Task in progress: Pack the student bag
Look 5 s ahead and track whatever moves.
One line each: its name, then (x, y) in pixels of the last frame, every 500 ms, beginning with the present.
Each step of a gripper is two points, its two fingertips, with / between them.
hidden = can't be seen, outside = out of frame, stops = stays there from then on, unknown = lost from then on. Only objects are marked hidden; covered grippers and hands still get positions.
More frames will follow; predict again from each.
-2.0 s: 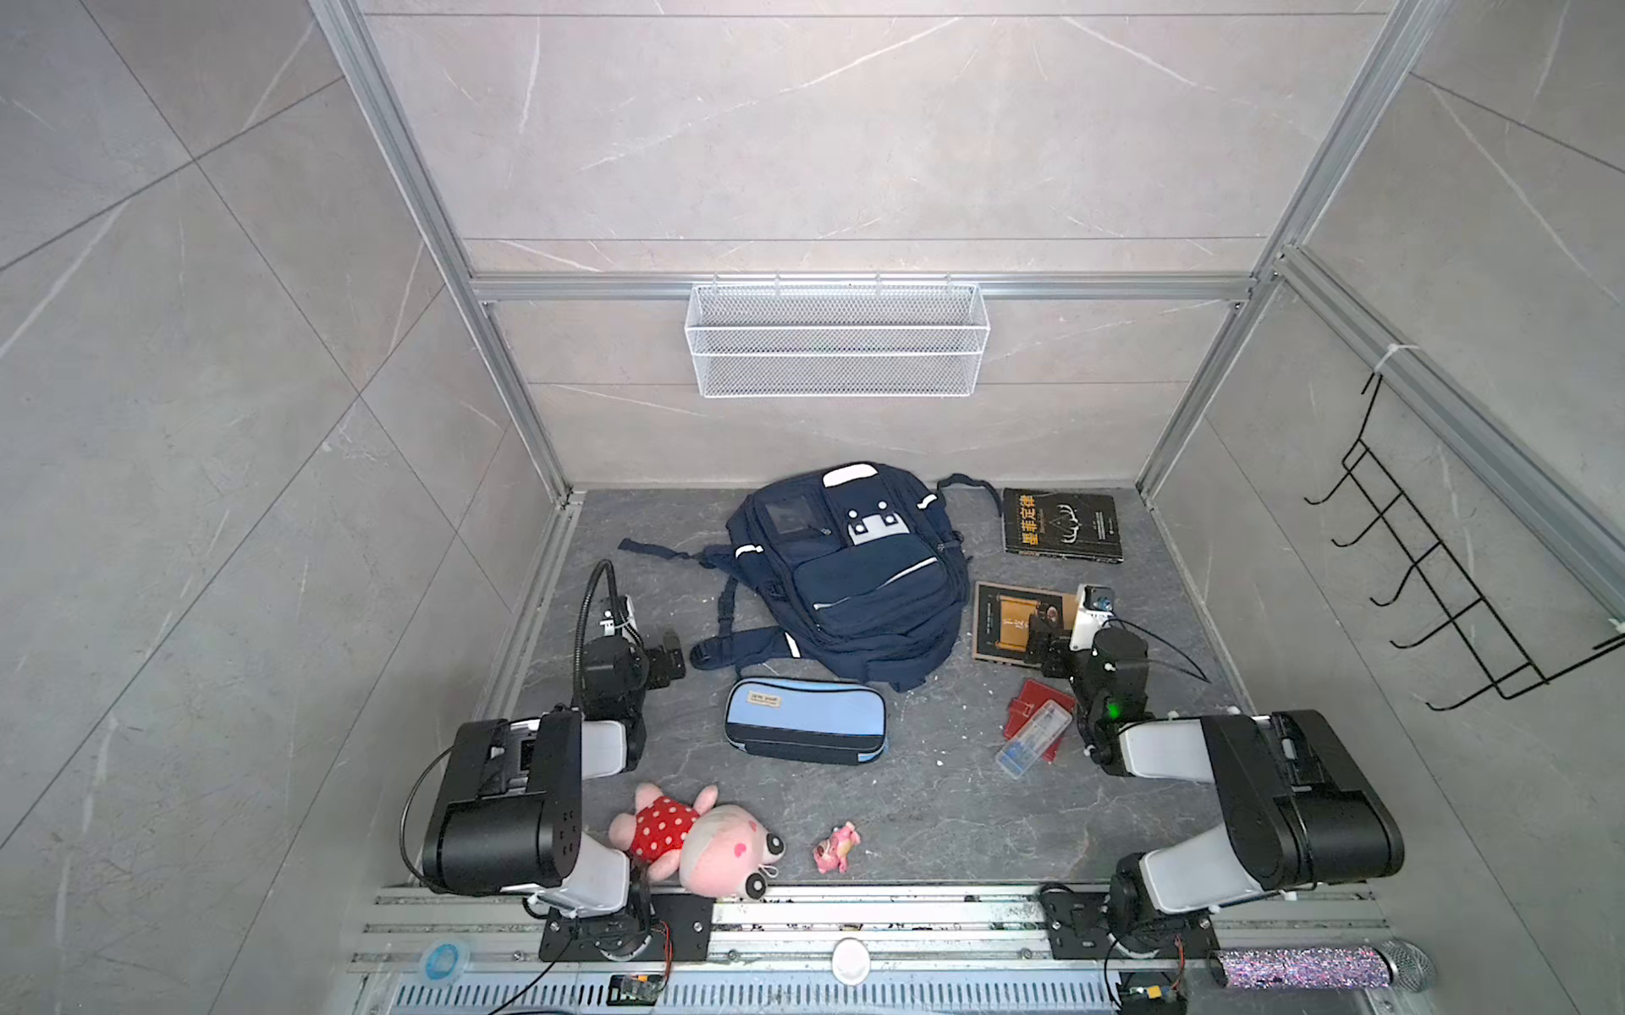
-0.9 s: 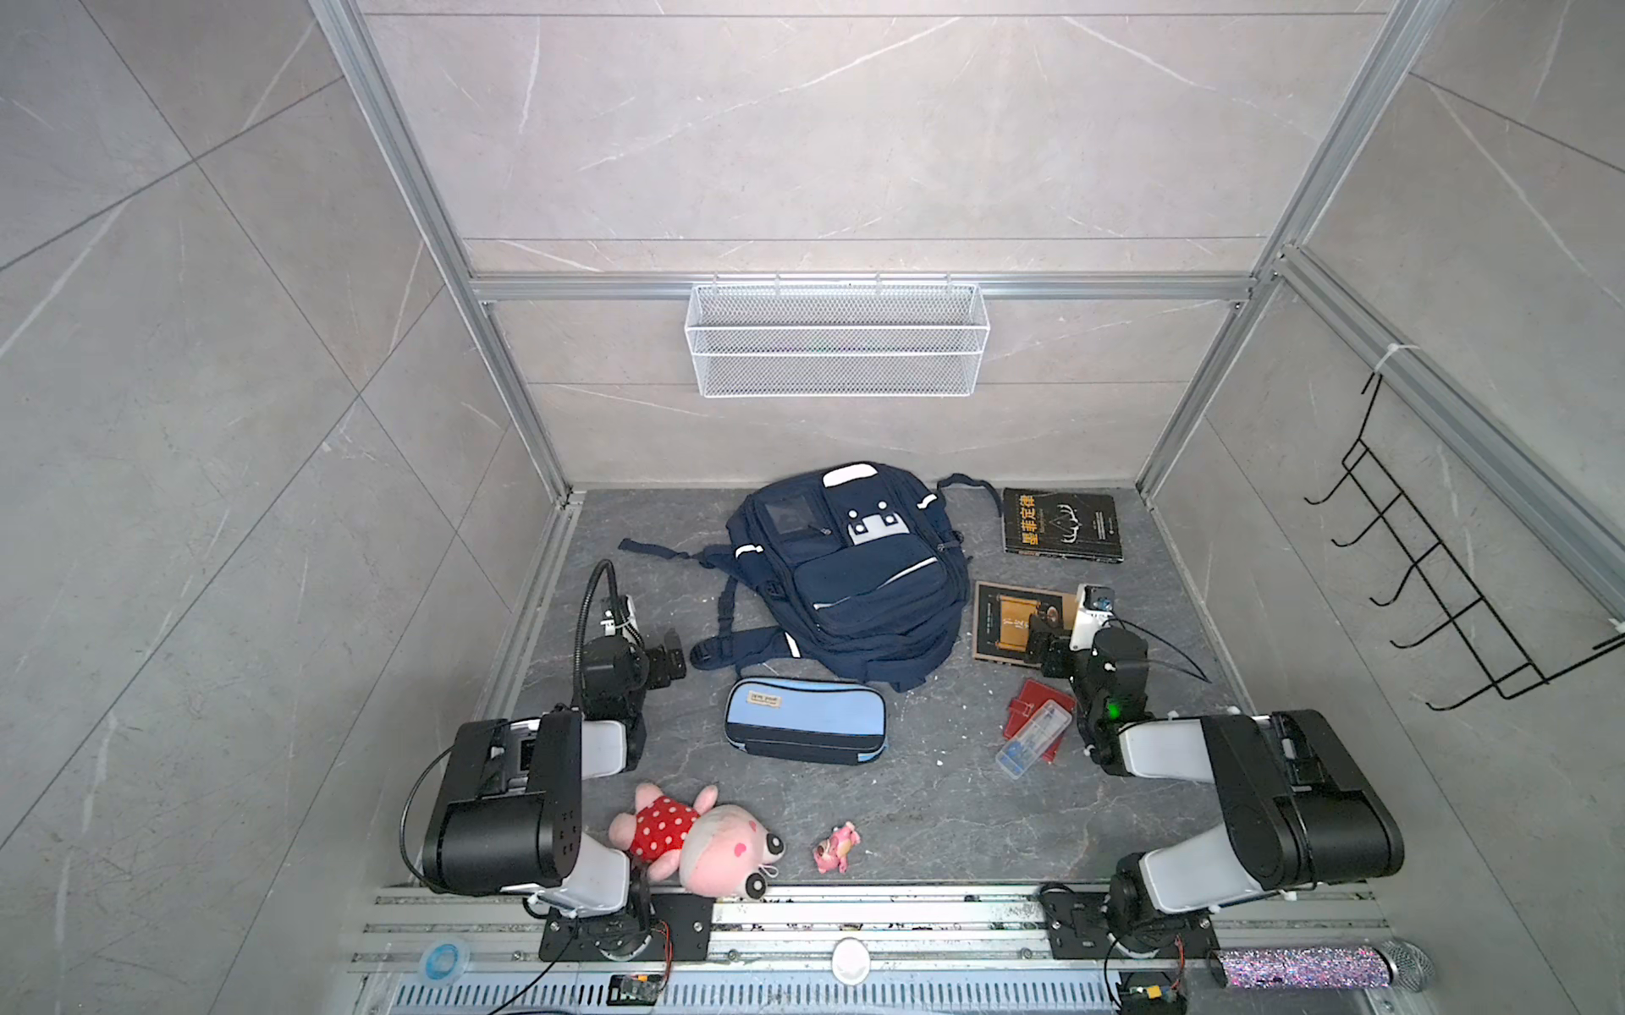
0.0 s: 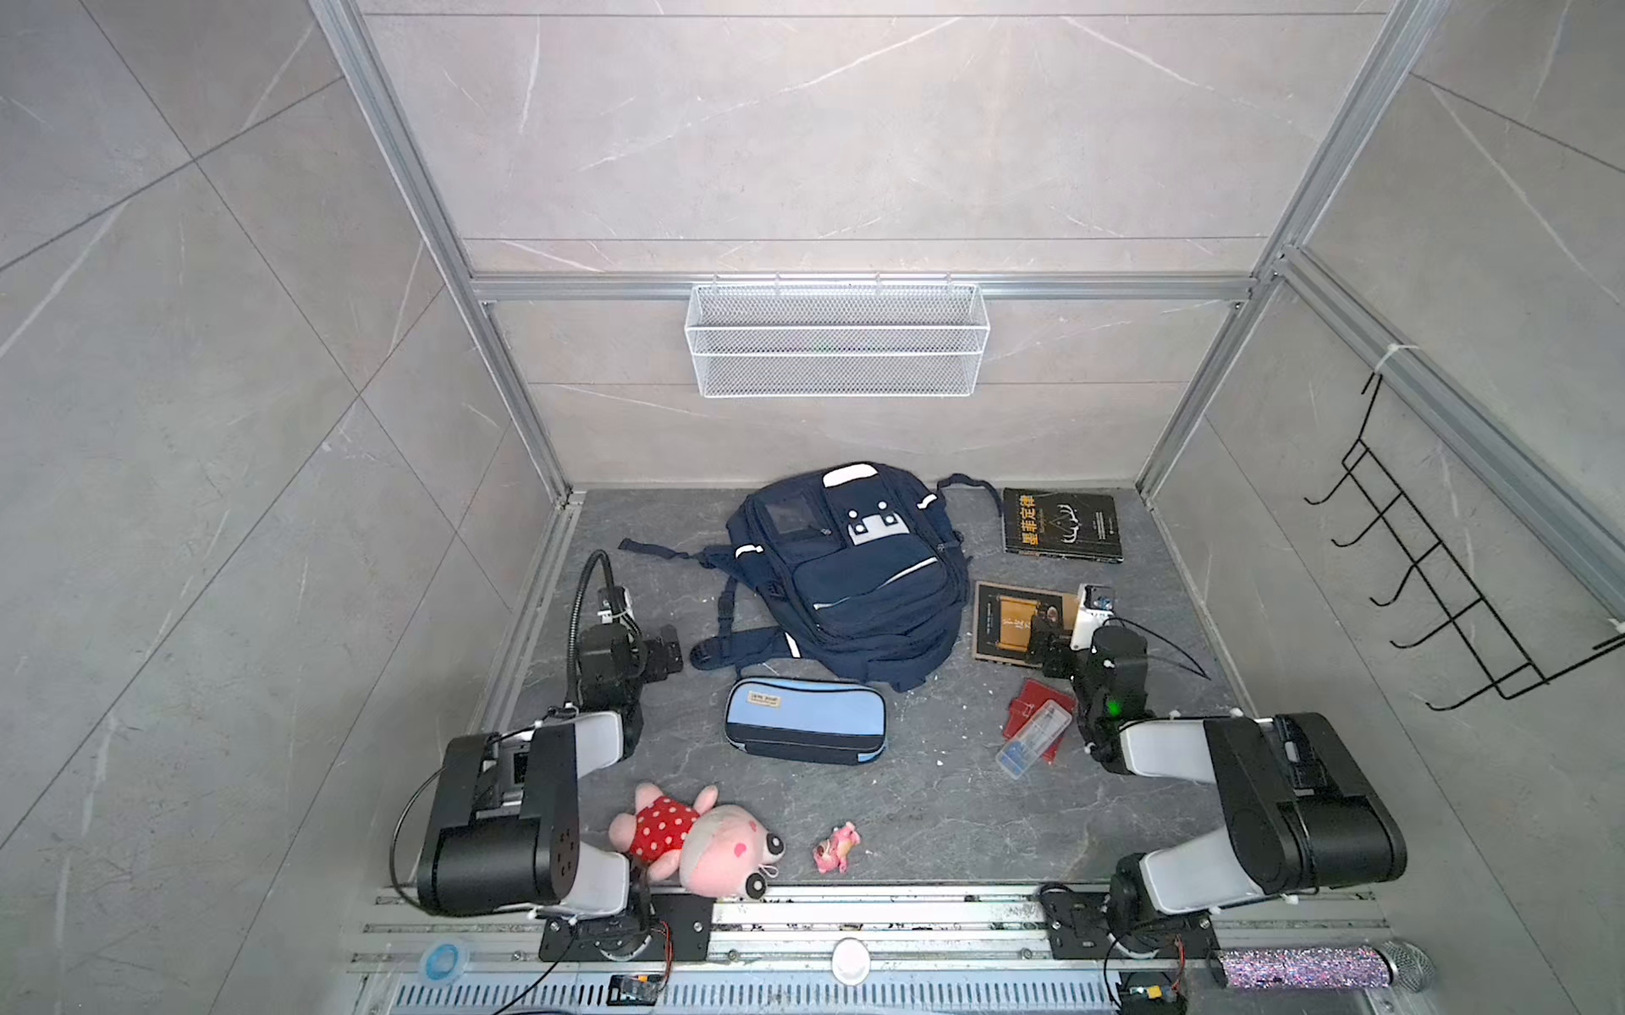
navy blue backpack: (845, 571) (845, 571) (845, 571) (845, 571) (845, 571) (845, 572) (845, 574) (842, 577) (823, 582) (807, 586) (806, 588)
light blue pencil case: (805, 718) (805, 718) (805, 718) (805, 718) (805, 718) (805, 719) (805, 720) (807, 723) (820, 737) (830, 749) (830, 749)
robot's left gripper: (604, 642)/(665, 635) (594, 613)/(656, 589) (673, 612)/(728, 589) (725, 570)/(776, 545) (719, 548)/(764, 521) (730, 564)/(771, 536) (751, 559)/(765, 548) (745, 582)/(746, 581) (714, 616)/(715, 615) (684, 626)/(709, 610) (728, 582)/(766, 579)
robot's right gripper: (1034, 619)/(1094, 623) (1046, 532)/(1104, 555) (984, 542)/(1041, 561) (969, 518)/(1022, 538) (963, 548)/(1010, 578) (941, 576)/(986, 607) (932, 594)/(965, 616) (931, 589)/(946, 598) (900, 576)/(910, 580) (888, 558)/(913, 568) (929, 517)/(969, 538)

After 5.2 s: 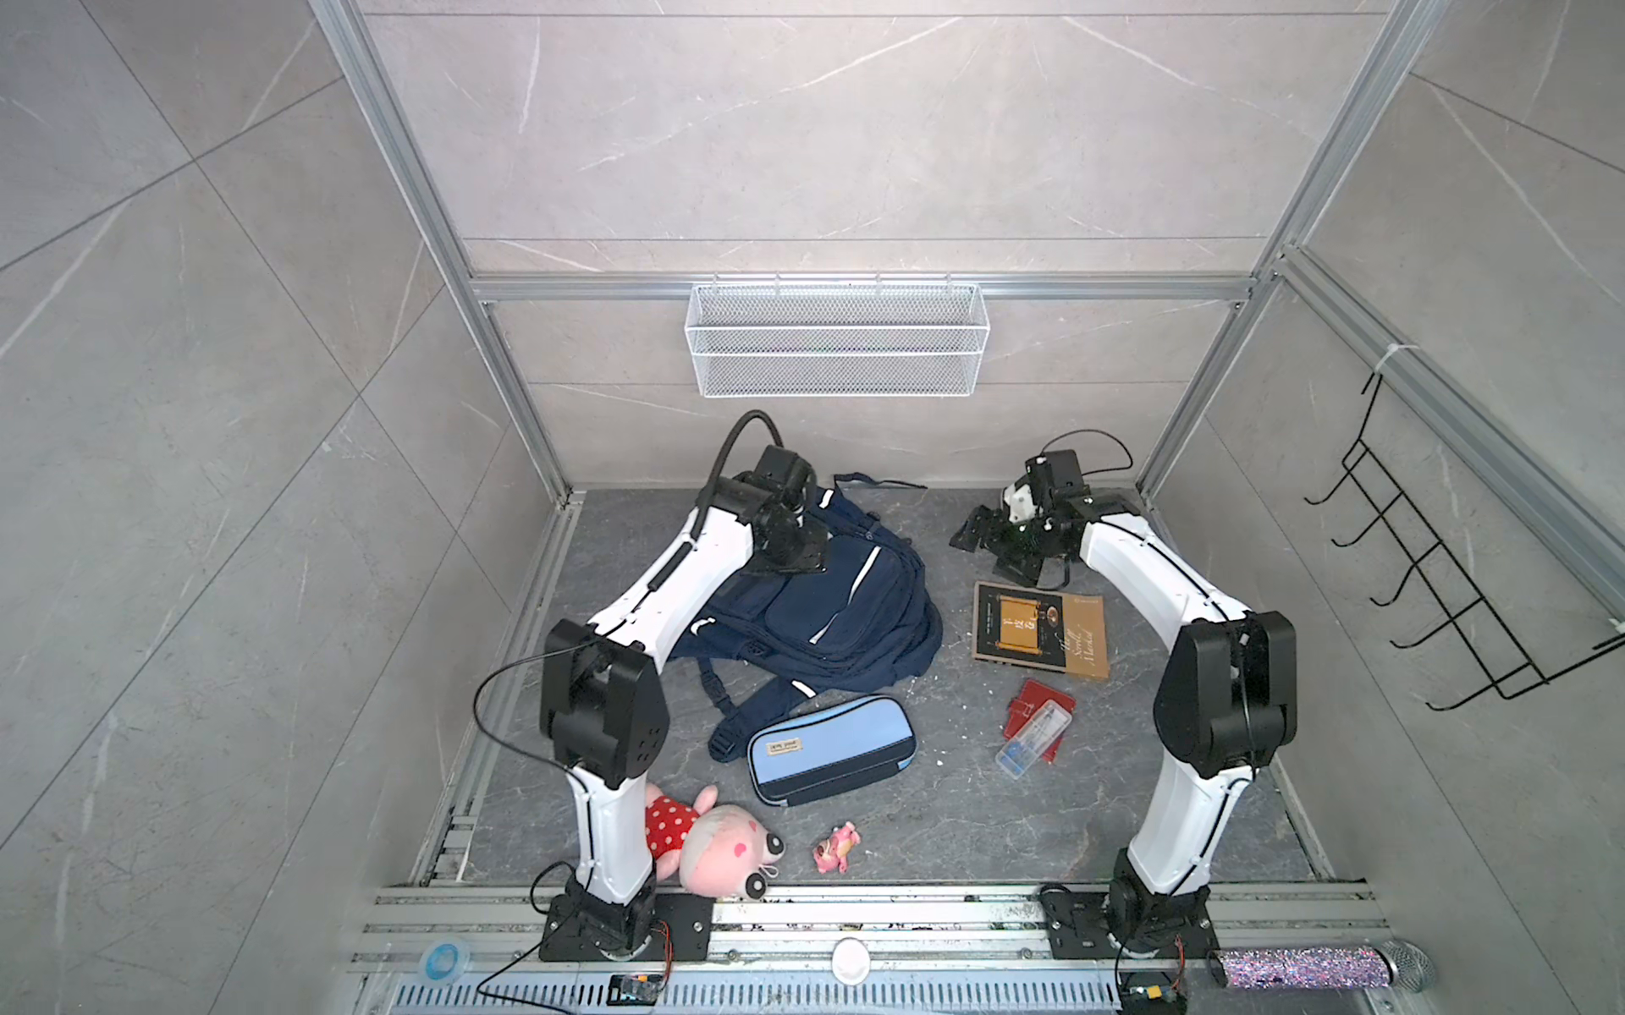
navy blue backpack: (805, 589) (800, 586) (796, 584) (793, 584) (792, 584) (794, 581) (797, 579) (780, 574) (792, 580) (770, 591) (721, 604)
robot's left gripper: (787, 562)/(824, 562) (872, 590)/(905, 602) (870, 596)/(895, 609) (863, 593)/(892, 606) (848, 592)/(878, 601) (847, 590)/(882, 600) (858, 592)/(880, 599) (853, 569)/(854, 569) (825, 534)/(826, 534) (802, 570)/(803, 570) (769, 523)/(825, 525)
robot's right gripper: (951, 544)/(991, 568) (957, 579)/(996, 608) (962, 576)/(1002, 605) (962, 580)/(1004, 612) (958, 575)/(1000, 607) (956, 575)/(997, 607) (954, 574)/(995, 607) (956, 575)/(997, 604) (930, 531)/(957, 557) (866, 575)/(879, 586) (825, 594)/(833, 601)

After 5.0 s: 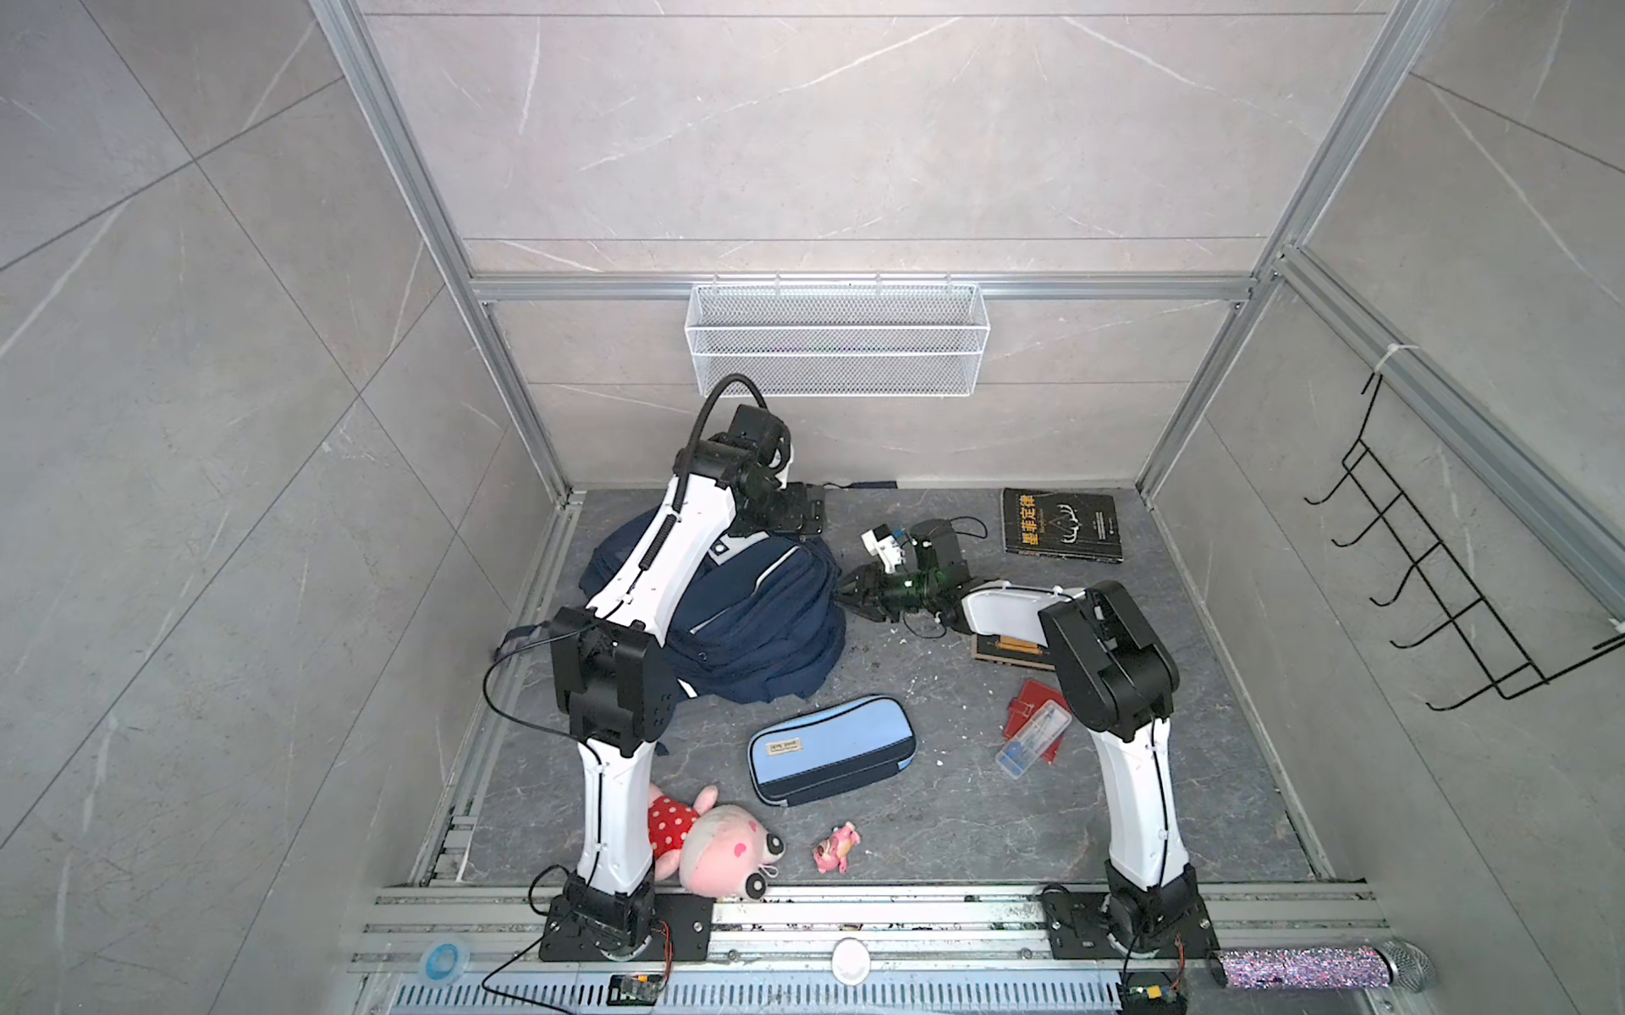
navy blue backpack: (721, 604) (701, 596) (697, 594) (708, 606) (724, 611) (740, 614) (757, 617) (757, 619) (769, 627) (774, 629) (783, 628)
robot's left gripper: (769, 523)/(825, 525) (779, 573)/(836, 577) (793, 597)/(819, 605) (807, 588)/(811, 589) (839, 591)/(844, 592) (848, 596)/(853, 598) (851, 600)/(855, 602) (852, 609)/(857, 611) (856, 618)/(861, 619) stops
robot's right gripper: (825, 594)/(833, 601) (898, 547)/(917, 570) (924, 559)/(950, 583) (924, 567)/(950, 584) (898, 562)/(913, 563) (871, 569)/(878, 569) (871, 577)/(876, 577) (875, 587)/(879, 587) (881, 596)/(882, 597) (884, 596)/(884, 597) (894, 594)/(895, 594)

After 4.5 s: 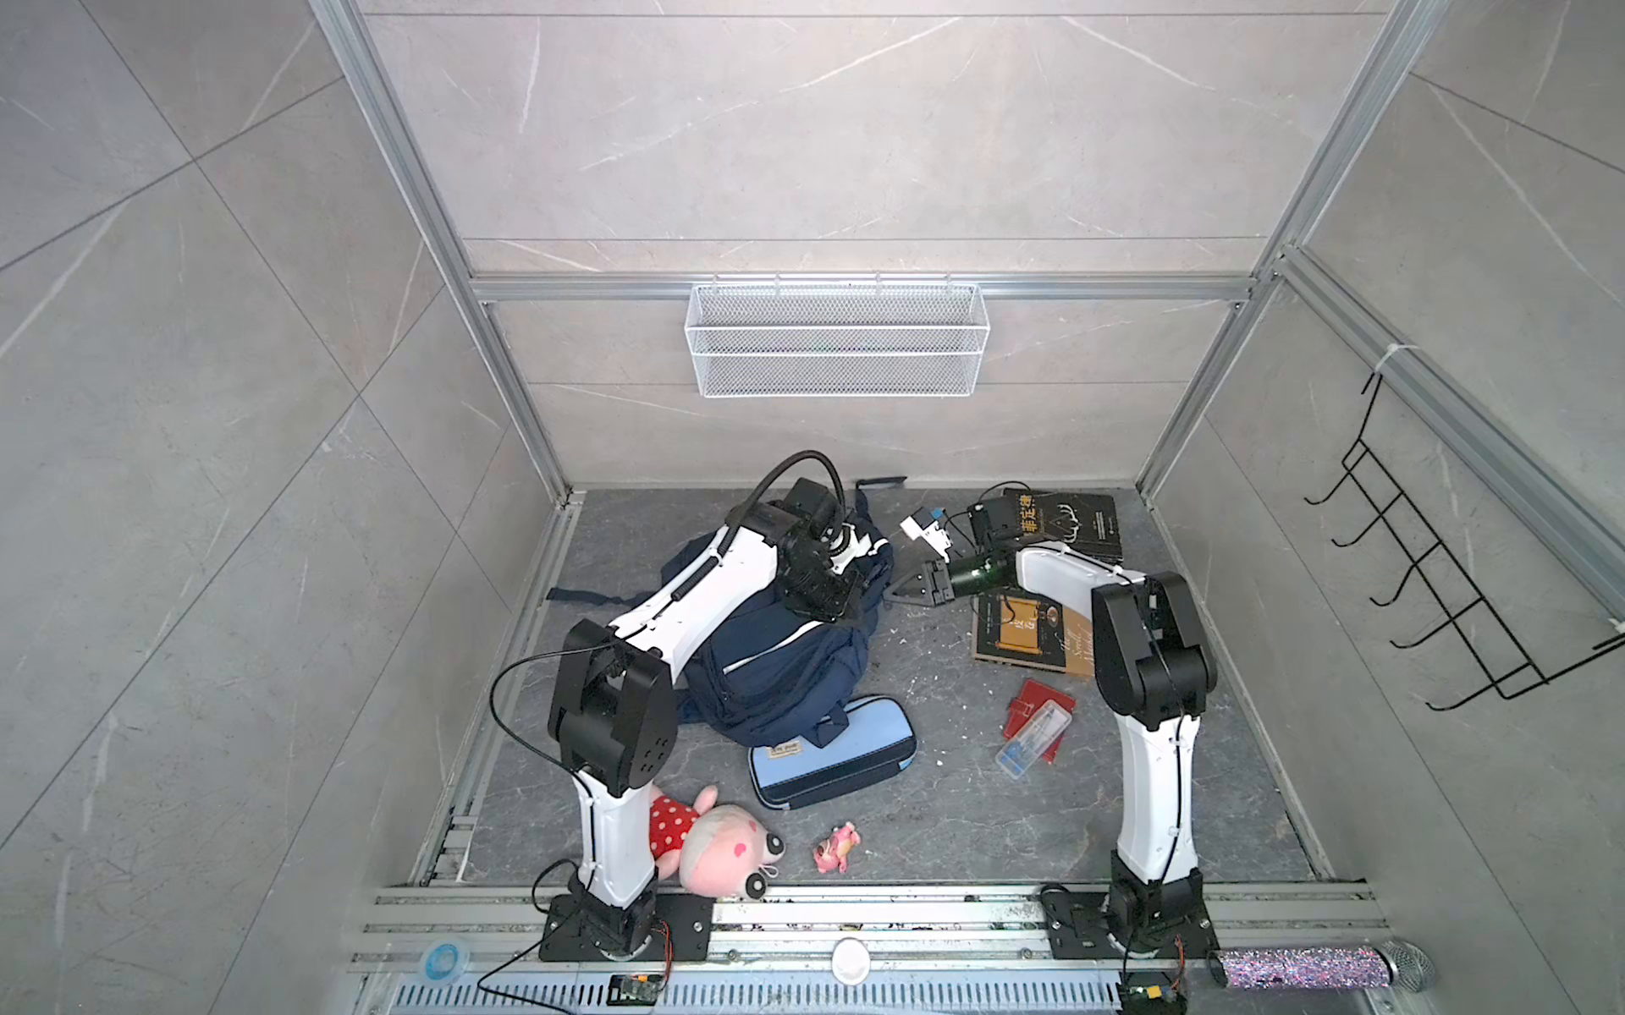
navy blue backpack: (774, 629) (783, 628) (790, 627) (790, 623) (789, 614) (788, 599) (794, 590) (811, 584) (824, 579) stops
robot's left gripper: (858, 620)/(862, 621) (851, 614)/(870, 619) (829, 618)/(864, 628) (812, 627)/(853, 653) (840, 636)/(841, 636) (814, 579)/(814, 579) (829, 531)/(829, 531) (816, 541)/(853, 536) (824, 603)/(851, 625) (835, 606)/(857, 627) (837, 602)/(858, 625)
robot's right gripper: (884, 596)/(884, 597) (894, 594)/(895, 594) (907, 602)/(908, 601) (911, 596)/(912, 596) (911, 589)/(912, 588) (904, 598)/(905, 597) (860, 633)/(861, 632) (905, 640)/(906, 640) (925, 619)/(927, 619) stops

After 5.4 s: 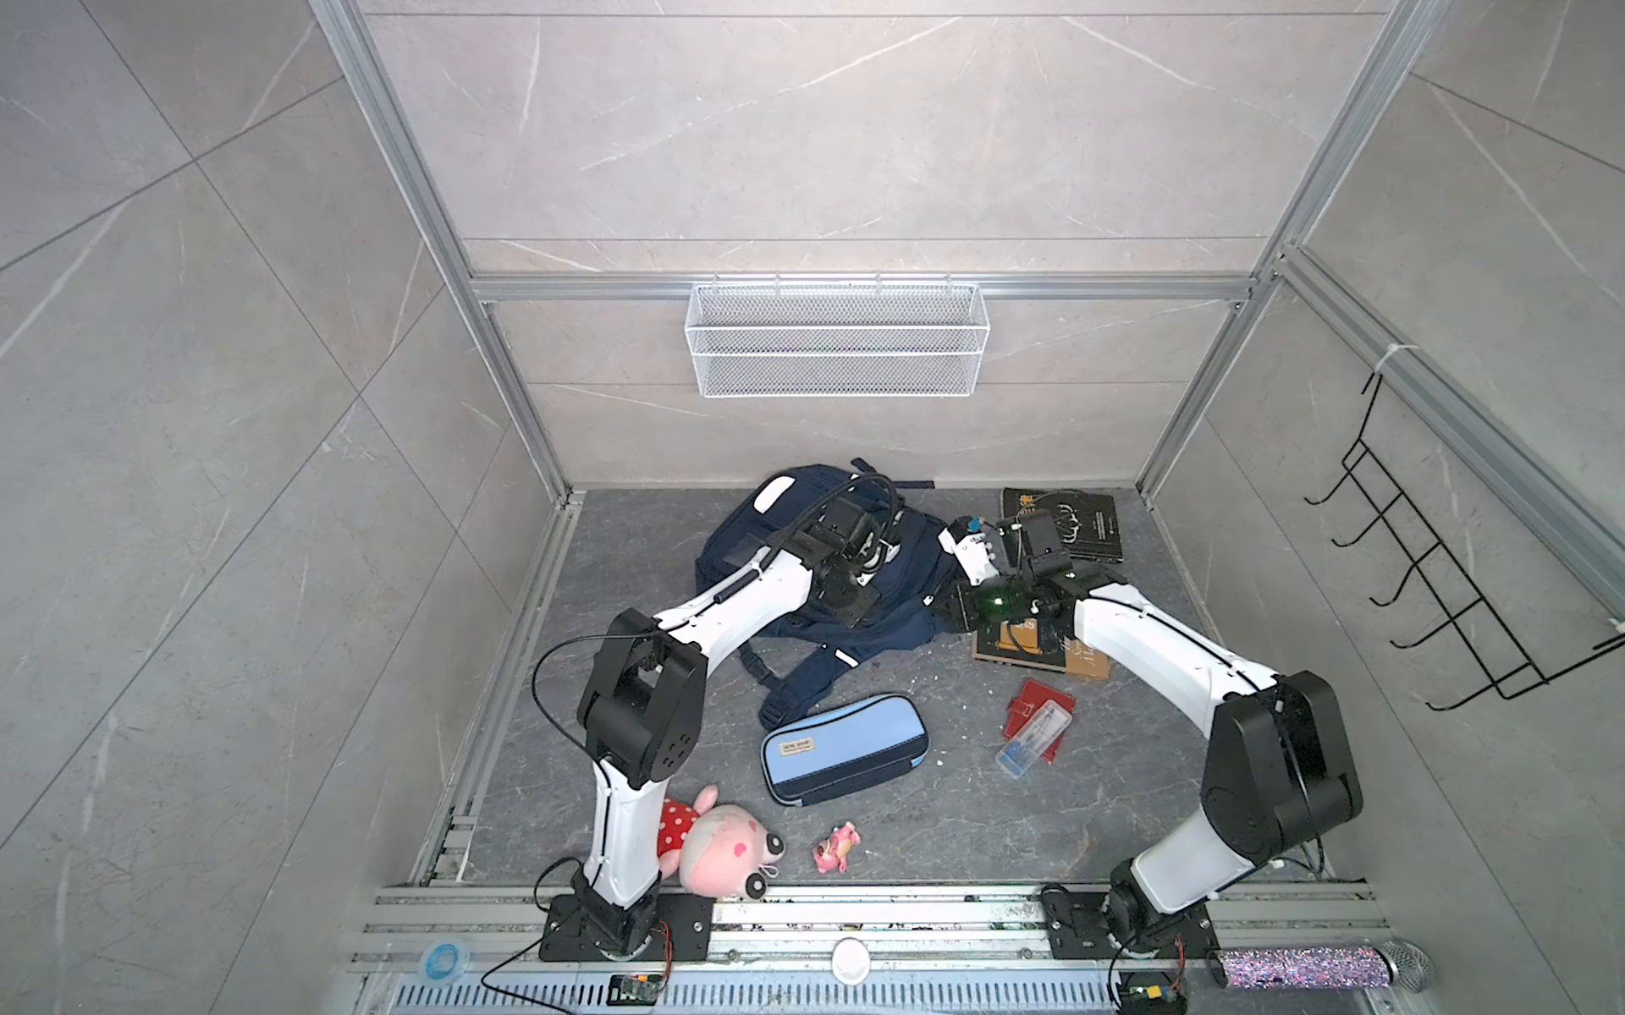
navy blue backpack: (830, 566) (834, 568) (831, 576) (822, 580) (829, 566) (838, 564) (865, 556) (885, 549) (887, 550) (862, 551) (821, 551)
robot's left gripper: (855, 598)/(856, 599) (863, 559)/(864, 559) (889, 518)/(890, 518) (857, 518)/(864, 513) (800, 597)/(829, 582) (836, 603)/(851, 593) (857, 591)/(857, 591) (875, 568)/(875, 567) (875, 561)/(876, 560) (835, 572)/(836, 571) (794, 561)/(806, 548)
robot's right gripper: (931, 608)/(932, 608) (922, 613)/(923, 612) (883, 626)/(884, 626) (850, 636)/(851, 635) (877, 641)/(878, 641) (887, 640)/(888, 640) (895, 644)/(895, 644) (877, 636)/(878, 636) (845, 632)/(846, 632) (893, 563)/(922, 568) (959, 600)/(996, 623)

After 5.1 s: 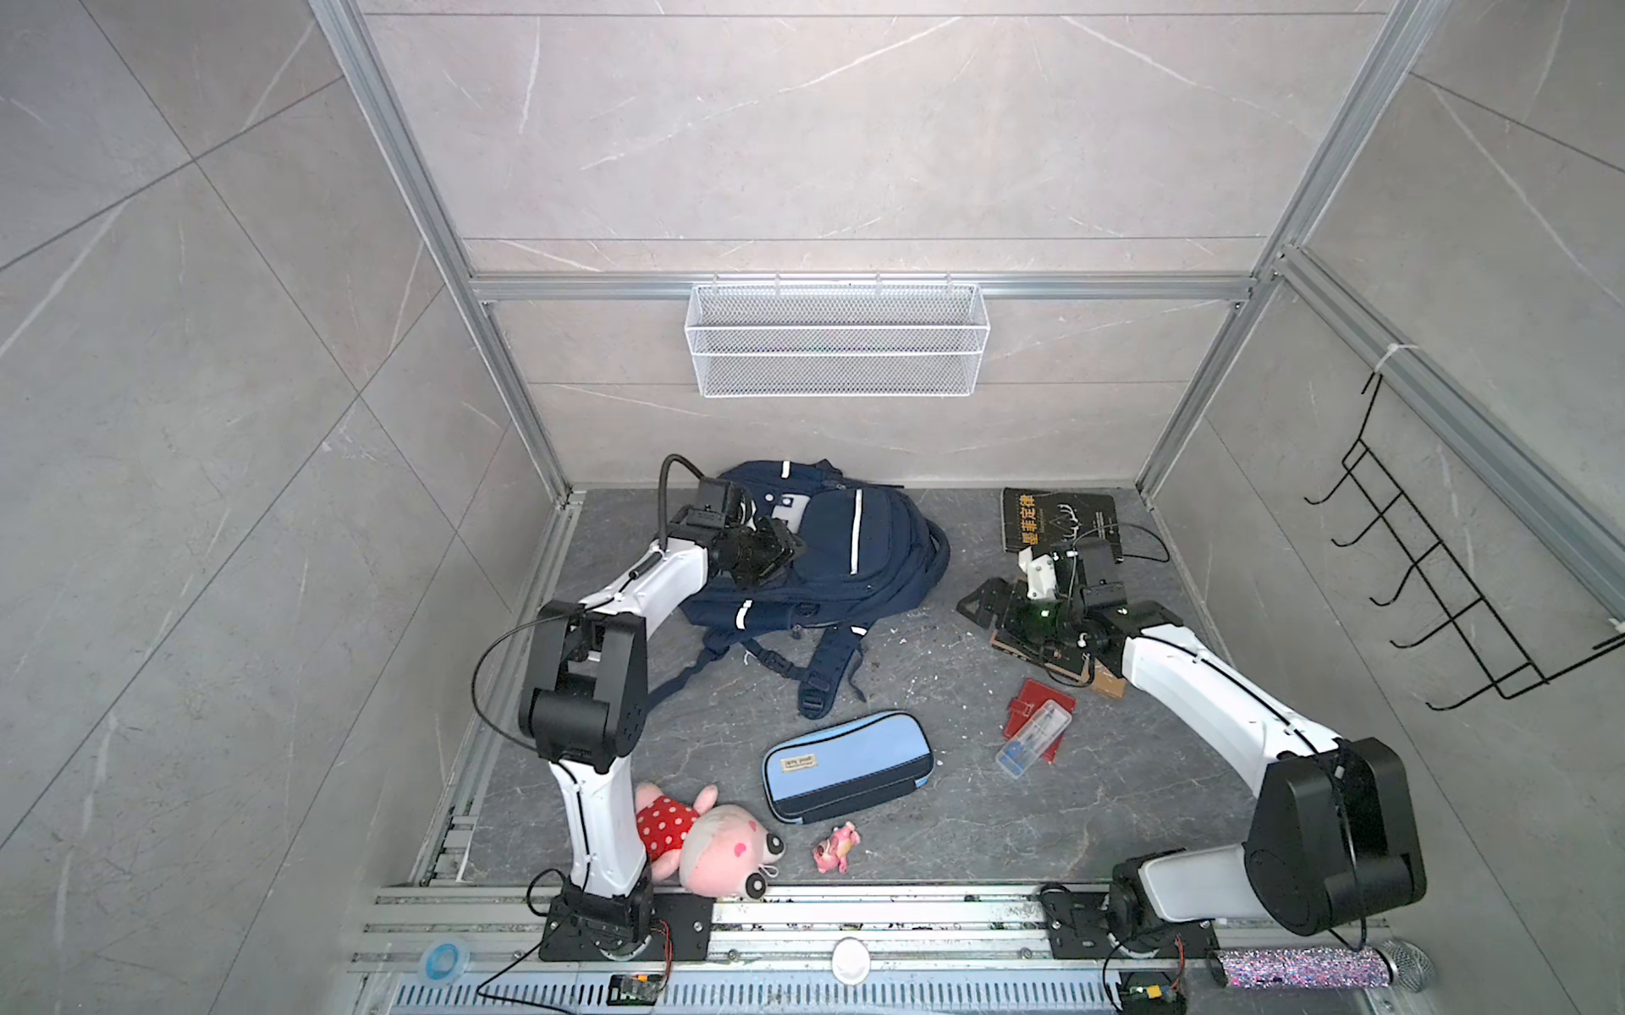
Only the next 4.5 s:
navy blue backpack: (812, 551) (810, 551) (807, 551) (807, 551) (803, 551) (800, 551) (800, 551) (800, 551) (795, 551) (775, 553)
brown and black book: (1064, 637) (1064, 637) (1065, 637) (1069, 637) (1070, 642) (1068, 657) (1054, 656) (1038, 651) (1023, 642) (1017, 635)
red booklet: (1039, 716) (1039, 716) (1039, 716) (1039, 716) (1037, 718) (1016, 729) (993, 729) stops
clear plastic stationery box: (1033, 738) (1033, 738) (1033, 738) (1033, 738) (1032, 739) (1012, 750) stops
robot's left gripper: (783, 566)/(805, 548) (870, 598)/(915, 597) (947, 643)/(988, 638) (979, 669)/(1021, 664) (994, 673)/(1035, 667) (1007, 654)/(1044, 643) (1006, 626)/(1039, 608) (1001, 616)/(1033, 594) (991, 610)/(1024, 592) (939, 622)/(975, 611)
robot's right gripper: (959, 608)/(996, 631) (1030, 616)/(1069, 650) (1092, 587)/(1131, 621) (1078, 576)/(1120, 599) (1076, 599)/(1120, 622) (1075, 638)/(1119, 665) (1067, 659)/(1105, 686) (1056, 669)/(1077, 687) (1041, 667)/(1055, 681) (1035, 663)/(1049, 678)

